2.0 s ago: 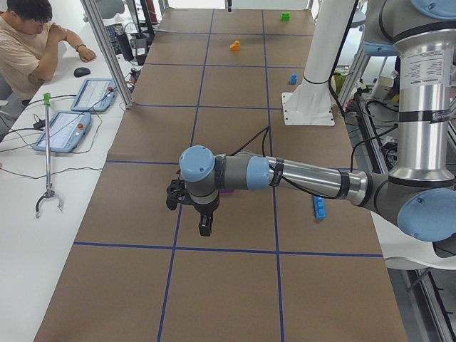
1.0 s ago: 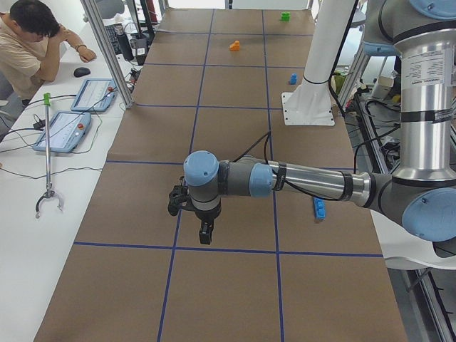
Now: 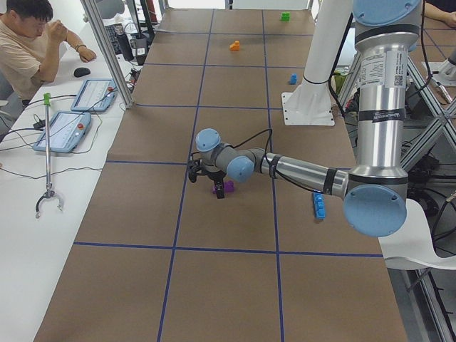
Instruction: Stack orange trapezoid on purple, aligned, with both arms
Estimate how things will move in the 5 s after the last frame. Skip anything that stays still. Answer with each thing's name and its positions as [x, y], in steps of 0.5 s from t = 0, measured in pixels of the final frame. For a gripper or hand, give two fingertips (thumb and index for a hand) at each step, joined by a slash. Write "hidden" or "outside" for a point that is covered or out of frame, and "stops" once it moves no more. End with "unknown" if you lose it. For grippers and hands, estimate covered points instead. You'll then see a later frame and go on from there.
purple trapezoid block: [222, 187] [222, 187] [222, 187] [221, 165] [221, 137] [224, 122] [226, 106] stops
human hand on the left: [52, 24]/[57, 21] [46, 26]/[48, 22] [39, 27]/[40, 22] [38, 28]/[37, 23] [39, 28]/[39, 23] [38, 27]/[38, 22] [37, 27]/[37, 22] [42, 27]/[43, 22] [49, 26]/[53, 22] [56, 26]/[63, 21] [59, 26]/[66, 21]
robot's left gripper: [222, 197]/[220, 179] [230, 191]/[227, 175] [230, 193]/[228, 181] [224, 177]/[223, 171] [234, 123]/[234, 119] [237, 100]/[237, 96] [233, 103]/[234, 100] [232, 106]/[232, 102] [231, 106]/[232, 102] [231, 106]/[232, 103] [228, 107]/[229, 97]

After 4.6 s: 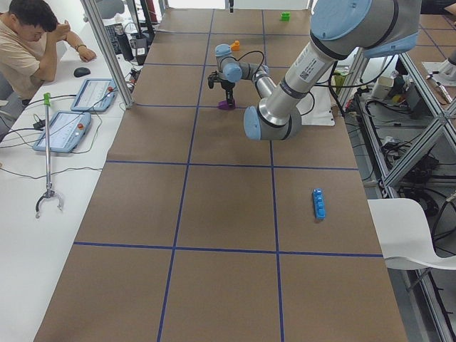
robot's left gripper: [231, 107]/[232, 103] [226, 105]/[227, 95] [223, 98]/[224, 88] [222, 98]/[223, 87] [222, 98]/[222, 87] [222, 98]/[222, 87] [222, 98]/[222, 88] [222, 100]/[222, 89] [224, 117]/[225, 105] [222, 137]/[225, 124] [219, 150]/[223, 137]
robot's right gripper: [232, 11]/[231, 7] [232, 14]/[231, 10] [230, 30]/[229, 25] [230, 44]/[230, 38] [232, 47]/[232, 40] [236, 49]/[236, 43] [237, 50]/[237, 47] [232, 47]/[232, 45] [227, 58]/[226, 56] [229, 81]/[229, 78] [228, 95]/[228, 92]

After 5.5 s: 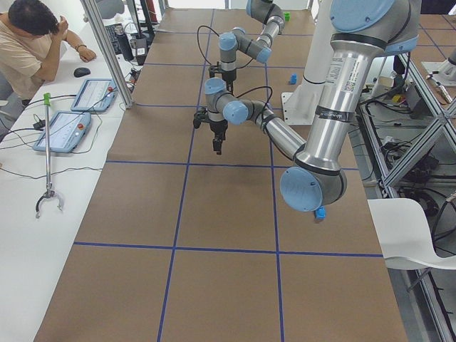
human hand on the right: [91, 55]/[94, 58] [91, 55]/[94, 58] [91, 55]/[94, 58] [91, 55]/[94, 58] [91, 55]/[94, 58] [91, 55]/[94, 58] [81, 45]/[83, 47] [62, 28]/[62, 26] [56, 21]/[54, 17] stops

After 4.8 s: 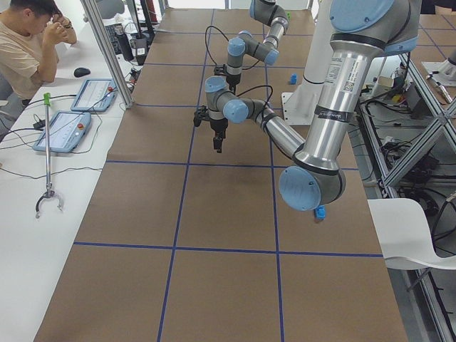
human hand on the right: [56, 20]/[55, 16] [53, 20]/[52, 17] [53, 21]/[51, 17] [53, 21]/[51, 17] [53, 20]/[51, 17] [53, 20]/[52, 15] [54, 19]/[53, 15] [51, 17]/[49, 11] [48, 13]/[42, 7] stops
robot's left gripper: [219, 152]/[223, 139] [219, 151]/[223, 138] [220, 150]/[223, 136] [220, 148]/[223, 135] [220, 149]/[224, 135] [220, 148]/[223, 134] [212, 159]/[218, 144] [203, 200]/[211, 180] [199, 243]/[208, 219] [197, 249]/[206, 224] [199, 249]/[204, 223]
robot's right gripper: [231, 101]/[231, 97] [231, 102]/[231, 98] [231, 104]/[231, 100] [231, 104]/[231, 100] [230, 104]/[230, 94] [230, 86]/[230, 77] [225, 55]/[224, 47] [225, 24]/[223, 16] [228, 9]/[227, 2] [229, 4]/outside [229, 5]/outside

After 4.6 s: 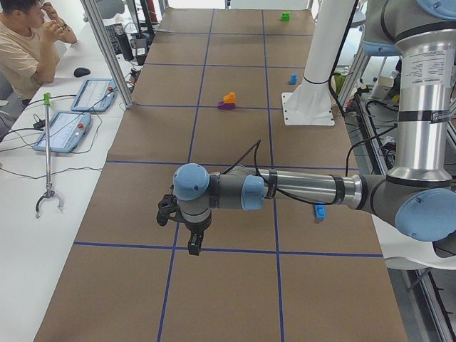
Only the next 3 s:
human hand on the left: [45, 24]/[53, 21] [46, 24]/[53, 21] [46, 23]/[53, 20] [40, 21]/[45, 16] [36, 19]/[39, 13] [37, 21]/[42, 15] [38, 21]/[43, 16]
human hand on the right: [47, 13]/[42, 6] [47, 12]/[45, 5] [48, 14]/[50, 5] [62, 30]/[67, 25] [72, 43]/[78, 42] [65, 43]/[66, 45] [59, 43]/[57, 47]
robot's left gripper: [198, 249]/[205, 223] [199, 250]/[204, 224] [201, 252]/[205, 226] [202, 258]/[205, 231] [203, 258]/[206, 231] [204, 258]/[207, 231] [207, 258]/[209, 232]

